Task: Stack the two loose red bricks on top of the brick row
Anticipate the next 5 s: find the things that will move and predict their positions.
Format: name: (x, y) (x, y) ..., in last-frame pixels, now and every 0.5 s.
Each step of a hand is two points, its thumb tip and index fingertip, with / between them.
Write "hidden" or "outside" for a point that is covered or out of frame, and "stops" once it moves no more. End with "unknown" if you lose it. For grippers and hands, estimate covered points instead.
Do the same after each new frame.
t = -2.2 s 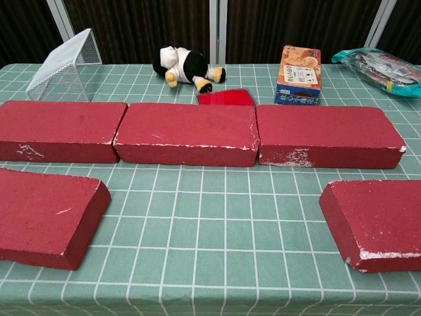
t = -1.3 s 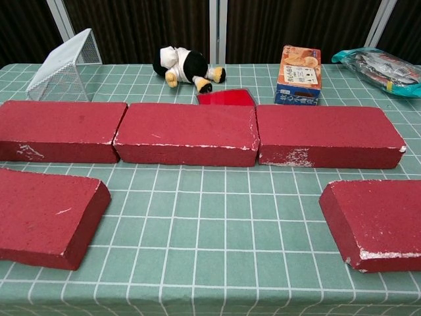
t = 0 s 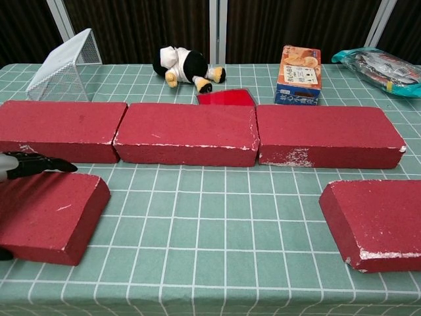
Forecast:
red brick: (43, 215) (44, 209) (53, 165) (73, 106) (99, 108) (100, 108) (97, 109) (95, 112) stops
left robot hand: (12, 256)/(77, 169) (11, 250)/(75, 165) (32, 202)/(89, 123) (79, 135)/(120, 71) (116, 130)/(151, 77) (119, 131)/(152, 79) (117, 133)/(150, 80) (118, 137)/(149, 84) (117, 137)/(149, 82) (107, 130)/(140, 68) outside

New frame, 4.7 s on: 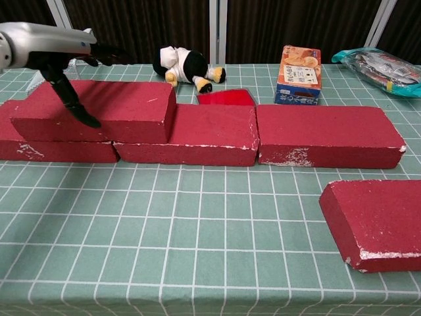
red brick with chipped white edge: (380, 225) (380, 225) (380, 225) (380, 224) (377, 220) (377, 206) (366, 118) (313, 88) (272, 99) (260, 106) (254, 109)
right robot hand: outside outside outside (420, 258)/(398, 168) (420, 258)/(386, 171) (420, 245)/(389, 155) (410, 156)/(361, 68) (333, 117)/(287, 47) (288, 124)/(251, 62) (272, 130)/(240, 70) (264, 133)/(236, 73)

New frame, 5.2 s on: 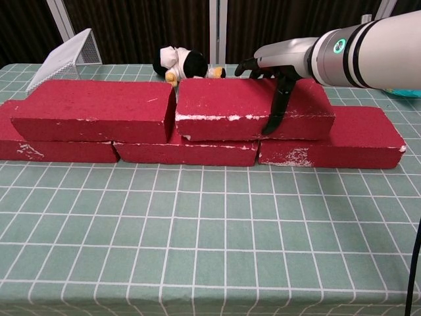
red brick with chipped white edge: (253, 109) (245, 111) (243, 111) (243, 113) (241, 115) stops
right robot hand: (263, 133)/(236, 74) (255, 136)/(230, 76) (253, 135)/(230, 76) (253, 137)/(229, 78) (250, 139)/(227, 80) (249, 138)/(227, 80) (248, 138)/(226, 80) (247, 139)/(225, 81) (254, 137)/(229, 79) (265, 133)/(236, 73) (303, 113)/(267, 41)

